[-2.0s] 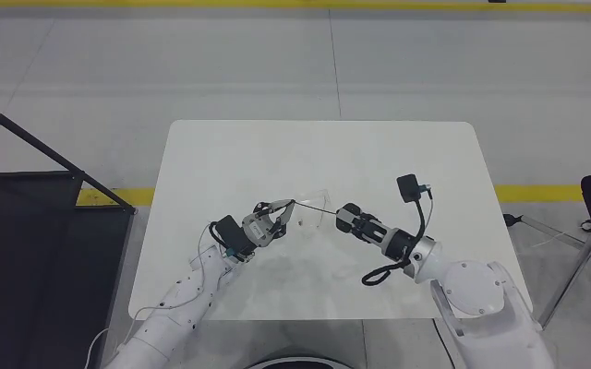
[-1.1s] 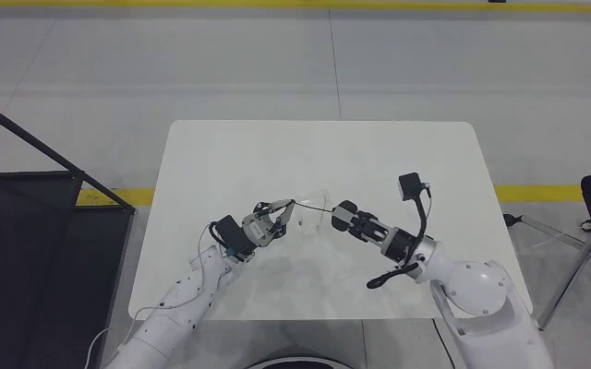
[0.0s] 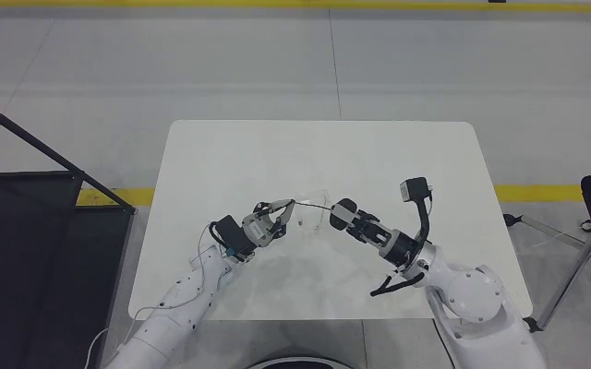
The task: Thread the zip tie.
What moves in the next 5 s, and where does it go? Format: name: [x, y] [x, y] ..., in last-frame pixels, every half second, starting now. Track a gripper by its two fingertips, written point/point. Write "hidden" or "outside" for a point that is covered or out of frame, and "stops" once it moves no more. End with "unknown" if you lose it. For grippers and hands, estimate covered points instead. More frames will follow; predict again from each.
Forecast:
black zip tie: [315, 206] [307, 204] [318, 208] [324, 210] [327, 210] [328, 210] [325, 205] [322, 210] [319, 215] [315, 220] [314, 216]
robot's right gripper: [332, 206]/[332, 206] [328, 207]/[328, 207] [339, 212]/[339, 212] [344, 209]/[344, 210] [349, 216]/[349, 216] [349, 215]/[350, 215] [345, 211]/[345, 211] [341, 213]/[341, 213] [340, 215]/[341, 215] [335, 222]/[335, 222] [332, 218]/[333, 218]

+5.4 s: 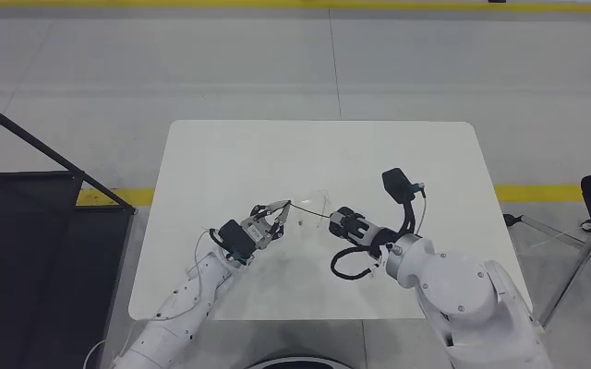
robot's right gripper: [332, 214]/[332, 215] [332, 213]/[333, 213] [332, 212]/[332, 213] [333, 213]/[333, 213] [332, 212]/[333, 213] [333, 214]/[334, 214] [331, 212]/[332, 212] [334, 212]/[334, 212] [332, 211]/[333, 211] [326, 209]/[326, 210] [321, 207]/[321, 208]

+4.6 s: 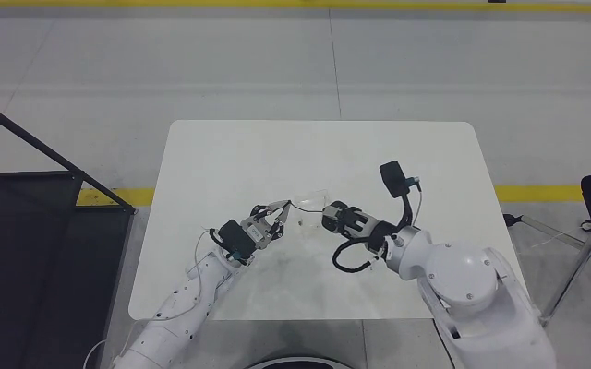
black zip tie: [309, 211] [307, 209] [304, 209] [301, 209] [298, 208] [299, 206] [299, 205] [299, 204] [296, 200] stops
robot's left gripper: [289, 199]/[290, 200] [289, 199]/[290, 200] [289, 199]/[290, 200] [289, 198]/[289, 199] [287, 198]/[287, 199] [277, 194]/[277, 194] [286, 192]/[286, 192] stops
robot's right gripper: [325, 209]/[325, 209] [321, 207]/[322, 207] [323, 204]/[323, 205] [321, 207]/[321, 208] [313, 203]/[313, 203] [306, 200]/[321, 217] [303, 193]/[323, 224] [294, 198]/[312, 221] [294, 202]/[294, 202] stops

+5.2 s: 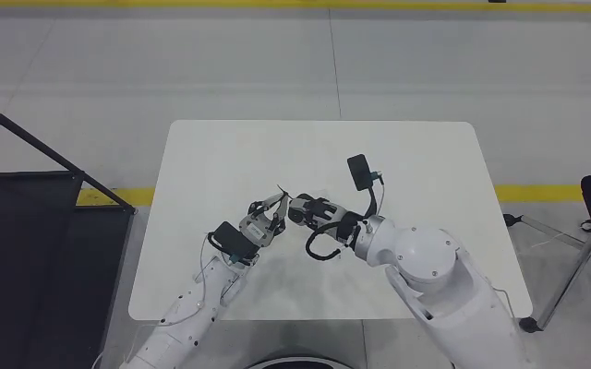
black zip tie: [294, 198] [294, 198] [293, 198] [290, 196] [287, 193] [279, 189] [279, 186] [284, 184] stops
black zip tie: [276, 208] [276, 208] [276, 208] [276, 208] [276, 208] [276, 200] [282, 197] [289, 199] [292, 200] stops
robot's right gripper: [291, 202]/[291, 202] [291, 200]/[291, 201] [290, 193]/[303, 210] [296, 201]/[296, 201] [290, 196]/[290, 196] [303, 179]/[317, 205] [324, 198]/[339, 219] [338, 222]/[339, 215] [331, 220]/[335, 211] [308, 211]/[314, 205] [297, 217]/[303, 209]

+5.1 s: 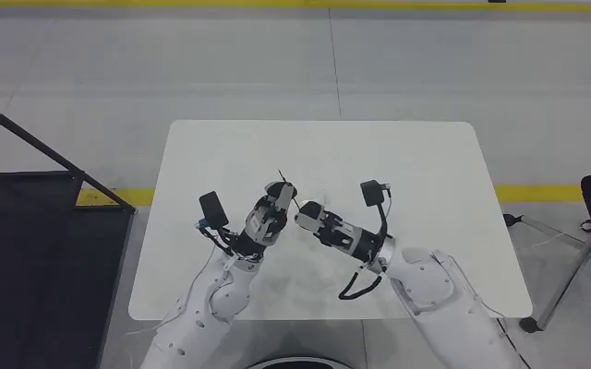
black zip tie: [287, 184] [288, 184] [289, 185] [289, 185] [290, 167] [294, 168] [293, 180] [292, 193] [290, 200] stops
black zip tie: [295, 200] [295, 201] [296, 201] [296, 201] [302, 193] [307, 194] [309, 205] [311, 216] [311, 223] stops
robot's left gripper: [289, 182]/[289, 182] [290, 183]/[290, 183] [291, 184]/[292, 184] [290, 184]/[291, 184] [284, 178]/[305, 205] [264, 183]/[284, 221] [270, 183]/[275, 206] [291, 197]/[273, 206] [302, 207]/[273, 198] [306, 210]/[284, 204] [302, 208]/[289, 204]
robot's right gripper: [297, 218]/[302, 210] [297, 215]/[299, 210] [298, 213]/[301, 209] [301, 210]/[301, 210] [306, 207]/[306, 207] [314, 208]/[314, 208] [325, 230]/[324, 230] [323, 240]/[323, 240] [324, 236]/[324, 236] stops

